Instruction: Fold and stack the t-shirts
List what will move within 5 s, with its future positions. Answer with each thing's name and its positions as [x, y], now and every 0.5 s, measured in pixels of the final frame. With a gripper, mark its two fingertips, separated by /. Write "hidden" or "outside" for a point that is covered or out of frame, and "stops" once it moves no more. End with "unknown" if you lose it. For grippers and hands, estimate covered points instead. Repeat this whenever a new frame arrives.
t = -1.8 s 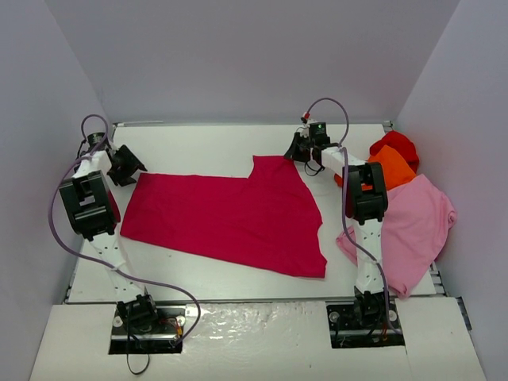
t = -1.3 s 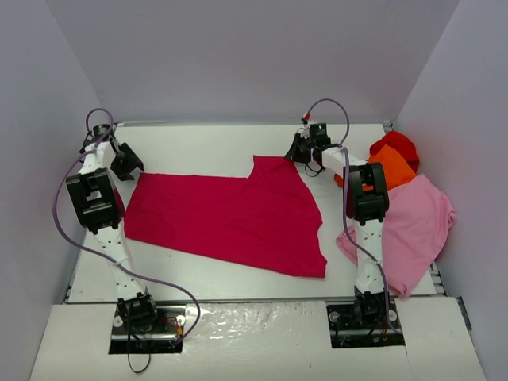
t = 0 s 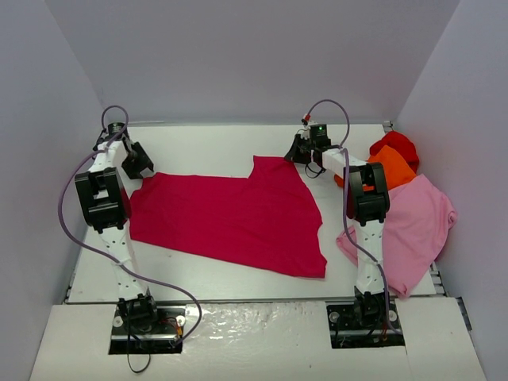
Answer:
crimson t-shirt: [234, 216] [234, 216] [234, 216] [234, 216] [234, 216] [232, 216] [231, 219] [231, 224] [226, 234] [226, 239] [230, 240]
left gripper: [154, 171]/[143, 179] [148, 179]/[136, 188] [148, 180]/[136, 189] [147, 175]/[135, 184] [146, 173]/[141, 178] [141, 168]/[139, 171] [136, 172]/[134, 175] [136, 187]/[133, 190] [129, 200]/[127, 203] [128, 208]/[121, 214] [132, 210]/[116, 222]
right gripper: [284, 158]/[287, 160] [284, 159]/[287, 161] [284, 159]/[287, 161] [284, 160]/[287, 162] [284, 161]/[286, 163] [288, 162]/[290, 164] [290, 167]/[293, 170] [290, 175]/[293, 177] [300, 196]/[303, 199] [299, 218]/[302, 222] [287, 241]/[294, 245]

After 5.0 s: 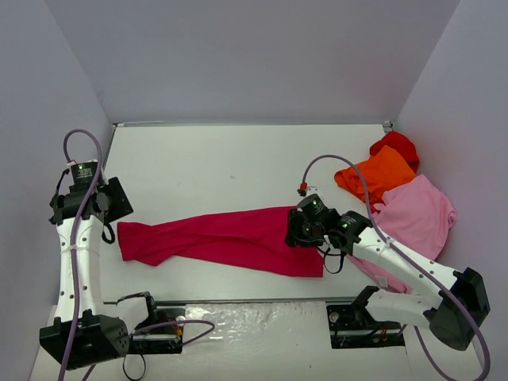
left gripper: [133, 210]/[116, 222] [149, 198]/[131, 209] [161, 197]/[143, 208] [163, 197]/[145, 208] [164, 198]/[147, 208] [165, 199]/[148, 209] [167, 200]/[150, 210] [171, 201]/[154, 211] [174, 202]/[158, 211] stops
right gripper: [287, 242]/[293, 247] [277, 238]/[288, 239] [272, 236]/[285, 235] [270, 231]/[284, 230] [271, 232]/[282, 231] [273, 235]/[280, 235] [270, 241]/[277, 242] [262, 249]/[274, 251] [261, 252]/[276, 253] [273, 235]/[285, 236] [276, 224]/[284, 225]

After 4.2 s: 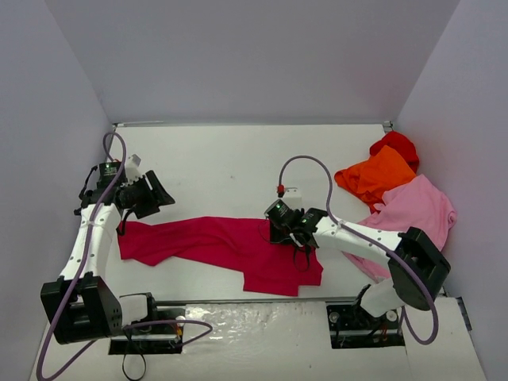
crimson t-shirt: [231, 249] [231, 245] [232, 241] [232, 235] [232, 228] [232, 228] [230, 225] [232, 208] [235, 198] [237, 198] [241, 200]
left gripper: [175, 202]/[159, 211] [175, 202]/[158, 211] [175, 202]/[158, 210] [176, 202]/[159, 210] [177, 201]/[160, 210] [181, 200]/[164, 208] [183, 199]/[167, 207] [182, 199]/[165, 207] [183, 198]/[166, 206] [185, 198]/[169, 206] [186, 198]/[171, 206]
right gripper: [271, 243]/[286, 244] [274, 232]/[285, 232] [277, 220]/[284, 221] [278, 209]/[283, 210] [276, 201]/[283, 201] [280, 217]/[287, 217] [281, 221]/[286, 222] [273, 189]/[278, 189] [229, 197]/[240, 196] [204, 224]/[213, 224] [218, 234]/[223, 235]

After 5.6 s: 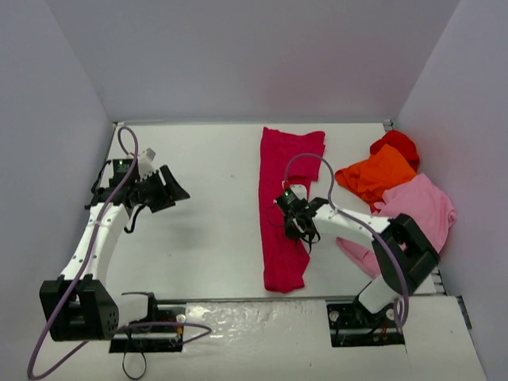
crimson t-shirt: [287, 204] [289, 208] [289, 208] [289, 208] [289, 208] [289, 208] [289, 208] [289, 207] [286, 210] [278, 218] [270, 226]
right gripper: [287, 237]/[292, 237] [275, 255]/[290, 255] [284, 283]/[298, 283] [284, 284]/[296, 285] [289, 285]/[296, 285] [290, 285]/[294, 286] [286, 287]/[294, 287] [276, 274]/[283, 275] [264, 270]/[272, 270] [246, 275]/[258, 274] [229, 281]/[243, 278]

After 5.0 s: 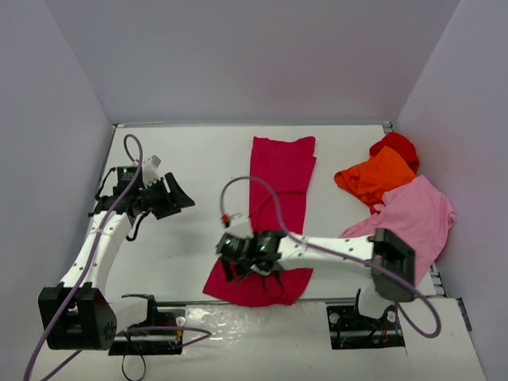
crimson t-shirt: [269, 227] [269, 227] [269, 227] [269, 227] [267, 227] [262, 233] [257, 240] stops
right gripper: [228, 281]/[242, 278] [278, 277]/[292, 279] [294, 279]/[307, 283] [299, 272]/[306, 275] [283, 269]/[287, 271] [255, 287]/[260, 288] [236, 303]/[241, 304] [241, 285]/[246, 286] [245, 276]/[251, 275] [247, 284]/[252, 283] [246, 290]/[252, 288]

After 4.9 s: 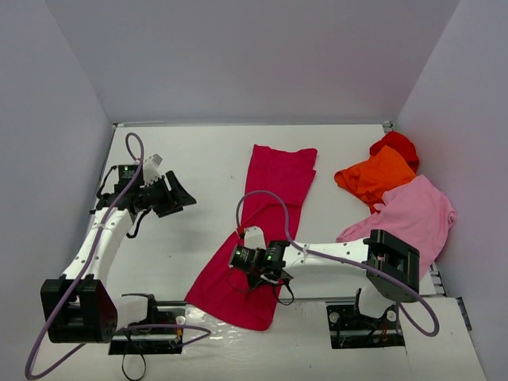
crimson t-shirt: [257, 240] [257, 240] [257, 239] [255, 237] [252, 219] [254, 201] stops
left gripper: [196, 202]/[183, 210] [196, 202]/[183, 210] [196, 202]/[183, 209] [196, 202]/[183, 210] [196, 202]/[183, 210] [196, 201]/[182, 208] [194, 196]/[176, 204] [189, 192]/[167, 202] [182, 197]/[159, 207] [172, 182]/[148, 195] [163, 168]/[139, 183]
right gripper: [250, 289]/[256, 287] [223, 301]/[232, 297] [228, 282]/[237, 279] [250, 245]/[256, 246] [250, 218]/[254, 219] [257, 195]/[265, 197] [232, 219]/[244, 217] [190, 244]/[204, 238] [180, 239]/[196, 234] [183, 237]/[194, 235] [185, 236]/[191, 235]

